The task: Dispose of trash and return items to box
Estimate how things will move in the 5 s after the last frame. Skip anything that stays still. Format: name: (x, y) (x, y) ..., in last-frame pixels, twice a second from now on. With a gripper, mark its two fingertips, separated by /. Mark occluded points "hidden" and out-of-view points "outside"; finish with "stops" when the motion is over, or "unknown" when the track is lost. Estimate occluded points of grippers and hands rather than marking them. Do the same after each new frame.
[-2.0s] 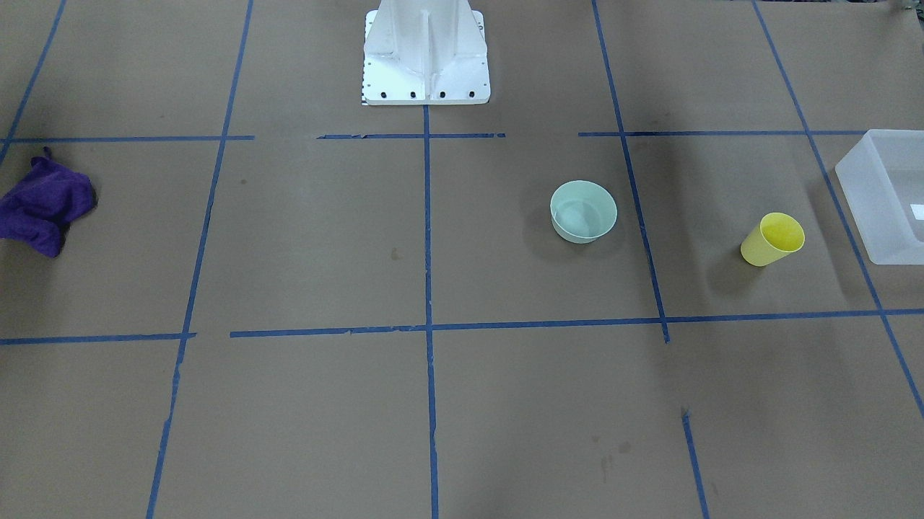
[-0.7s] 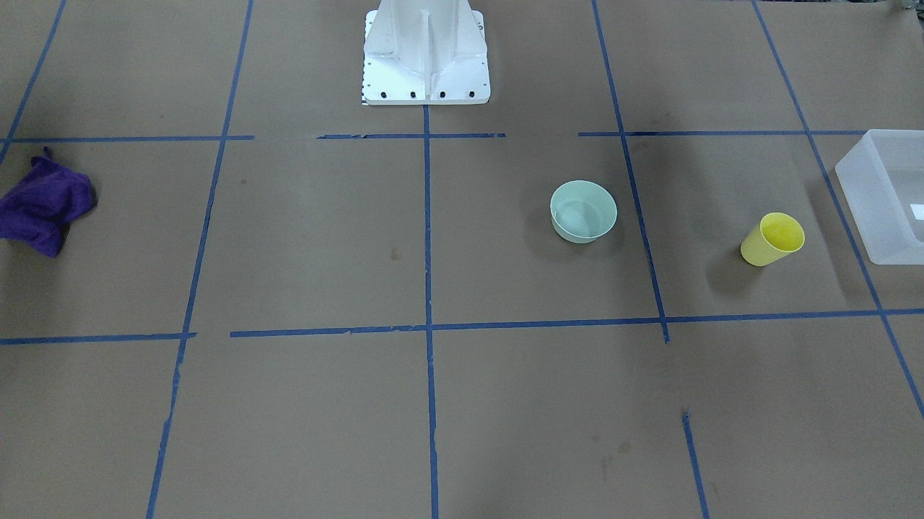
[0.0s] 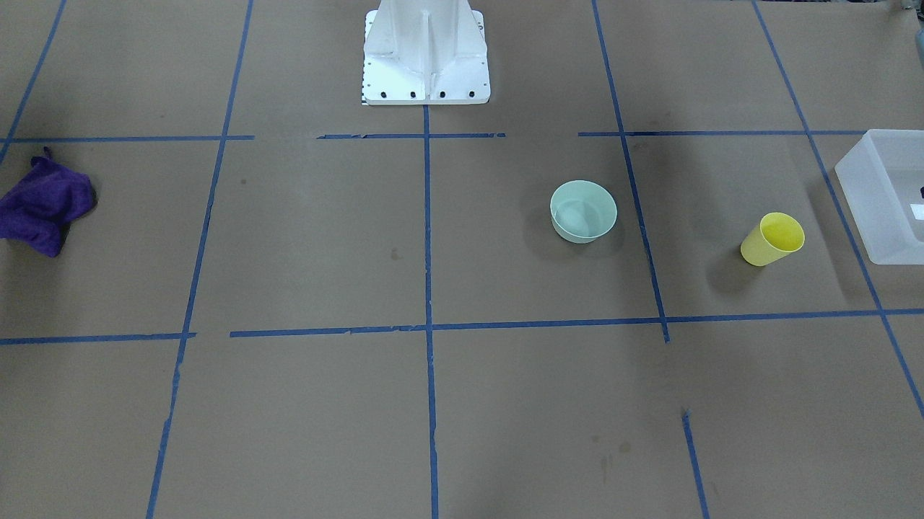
yellow cup: (772, 239) (772, 239) (772, 239) (770, 238) (766, 235) (762, 232) (802, 223) hidden hidden hidden (917, 202)
robot's left gripper: outside/(920, 199) (882, 230)/(829, 213) (833, 242)/(783, 230) (821, 247)/(772, 235) (796, 251)/(770, 245) (776, 245)/(774, 244) (850, 230)/(848, 230) outside outside outside outside

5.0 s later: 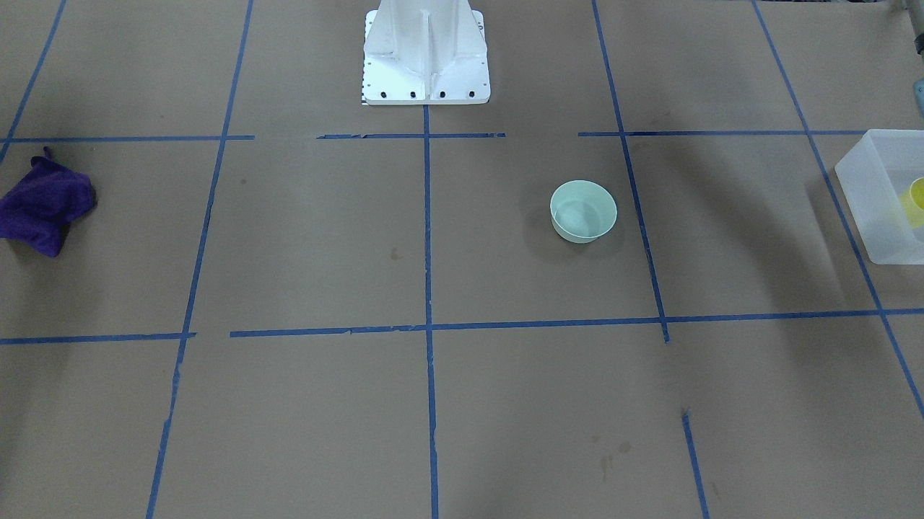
mint green bowl: (583, 212) (583, 212) (583, 212) (583, 212) (583, 212) (583, 212) (583, 212) (583, 212) (596, 219) (613, 229) (673, 238)
robot's left gripper: outside outside outside (888, 215)/(842, 209) (765, 212)/(718, 205) (672, 198)/(625, 195) (623, 206)/(579, 206) (622, 212)/(582, 213) (612, 215)/(592, 216) (607, 216)/(605, 216) (692, 240)/(691, 240)
robot's right gripper: outside outside outside (27, 197)/outside (36, 198)/outside (29, 200)/(28, 200) outside outside outside outside outside

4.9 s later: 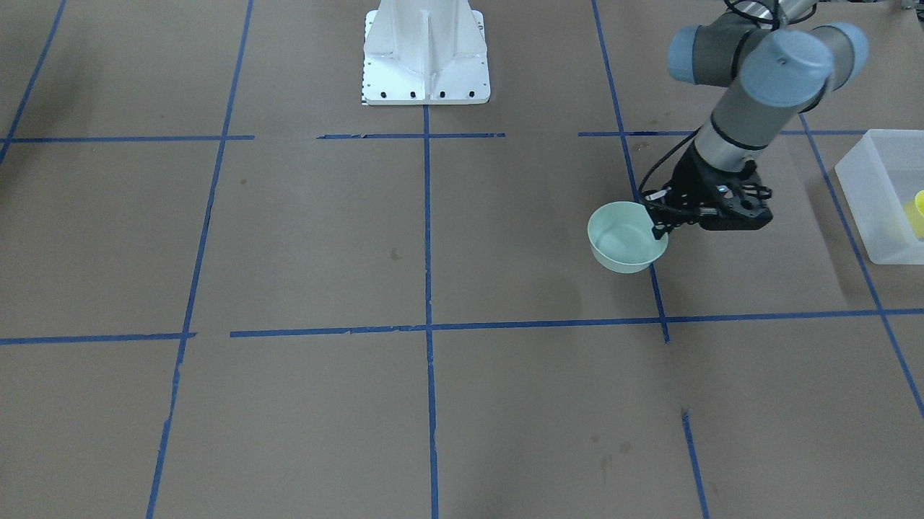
mint green bowl: (627, 236) (846, 243) hidden hidden hidden hidden hidden hidden hidden hidden hidden
robot's left gripper: (660, 236)/(659, 236) (878, 244)/(876, 244) outside outside outside outside outside outside outside outside/(917, 176) outside/(882, 179)

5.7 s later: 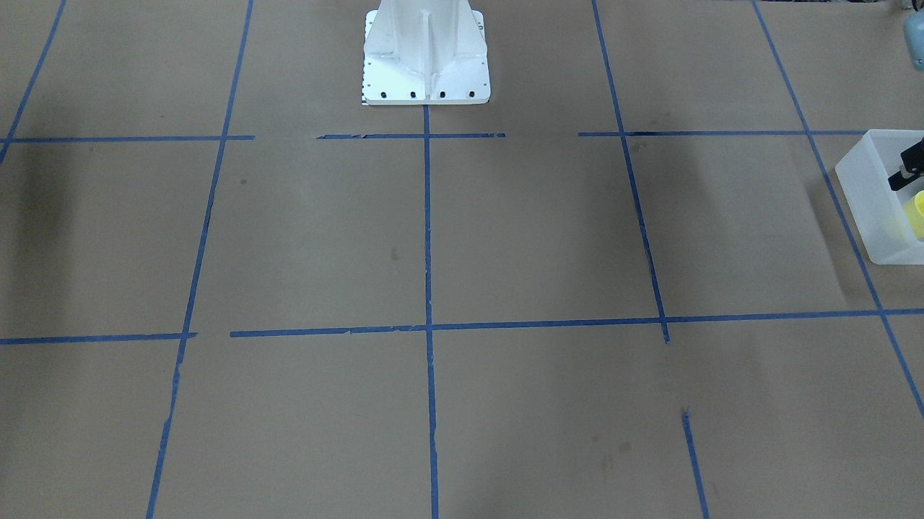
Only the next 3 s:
robot's left gripper: outside/(892, 187) outside/(891, 186) outside/(895, 181) outside outside outside outside

